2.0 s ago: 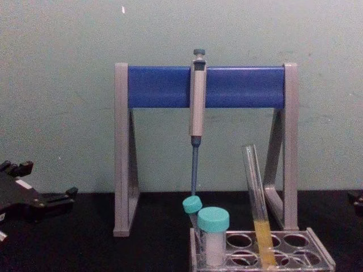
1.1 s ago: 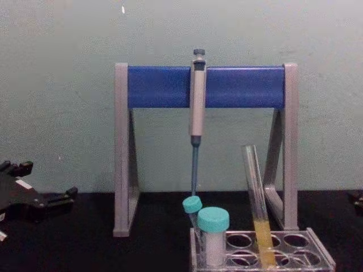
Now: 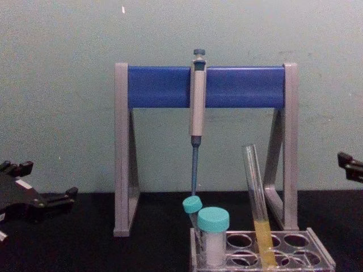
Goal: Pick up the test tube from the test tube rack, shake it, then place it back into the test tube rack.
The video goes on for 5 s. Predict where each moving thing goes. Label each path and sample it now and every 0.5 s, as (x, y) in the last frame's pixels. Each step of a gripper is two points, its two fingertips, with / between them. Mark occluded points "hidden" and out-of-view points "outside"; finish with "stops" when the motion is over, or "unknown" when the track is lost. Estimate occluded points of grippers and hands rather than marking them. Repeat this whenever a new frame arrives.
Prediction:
robot's right gripper: (341, 157)/outside (307, 159)/(348, 128) (265, 169)/(303, 143) (248, 169)/(283, 149) (239, 174)/(274, 158) (233, 186)/(266, 168) (231, 186)/(265, 168) (231, 186)/(265, 168) (237, 182)/(258, 171) (246, 178)/(254, 174) (246, 178)/(254, 174)

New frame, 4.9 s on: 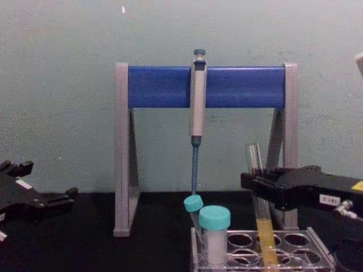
glass test tube with yellow liquid: (263, 212) (263, 192) (269, 134) (278, 139) (286, 145) (294, 150) (286, 143) (278, 136) (280, 136) (315, 152) (317, 143)
robot's right gripper: (246, 178)/(254, 174) (248, 153)/(255, 149) (260, 95)/(269, 92) (266, 92)/(275, 88) (257, 100)/(266, 96) (282, 110)/(290, 105) (299, 103)/(308, 98) (265, 90)/(273, 87) (270, 90)/(277, 90) (307, 110)/(313, 106) (298, 107)/(307, 100)

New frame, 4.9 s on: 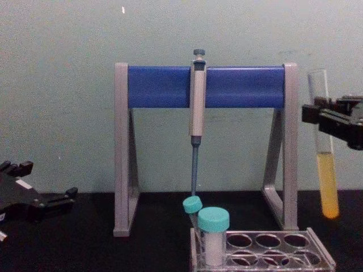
glass test tube with yellow liquid: (324, 144) (289, 136) (277, 139) (306, 150) (313, 146) (278, 140) (281, 143) (299, 140) (289, 140) (273, 154) (267, 173)
robot's right gripper: (305, 110)/(313, 104) (271, 97)/(280, 92) (252, 100)/(259, 97) (300, 114)/(305, 110) (303, 108)/(311, 103) (267, 101)/(275, 97) (261, 100)/(268, 97) (297, 102)/(305, 98) (278, 103)/(286, 100) (262, 115)/(270, 111) (256, 135)/(263, 131)

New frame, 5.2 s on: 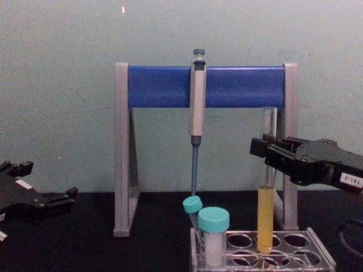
glass test tube with yellow liquid: (267, 180) (265, 192) (263, 200) (261, 208) (261, 211) stops
robot's right gripper: (255, 143)/(263, 140) (254, 155)/(261, 151) (251, 163)/(258, 159) (247, 172)/(255, 168) (246, 176)/(254, 172) (246, 176)/(253, 172) (246, 176)/(254, 171) (237, 180)/(258, 167) (234, 183)/(264, 165) (240, 150)/(273, 133) (290, 111)/(333, 100)

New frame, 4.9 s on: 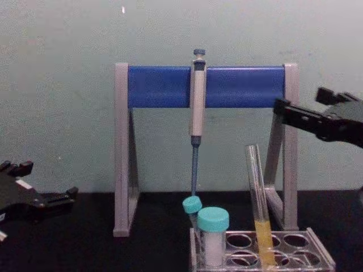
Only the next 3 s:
robot's right gripper: (279, 104)/(320, 93) (315, 166)/(358, 154) (316, 190)/(358, 178) stops

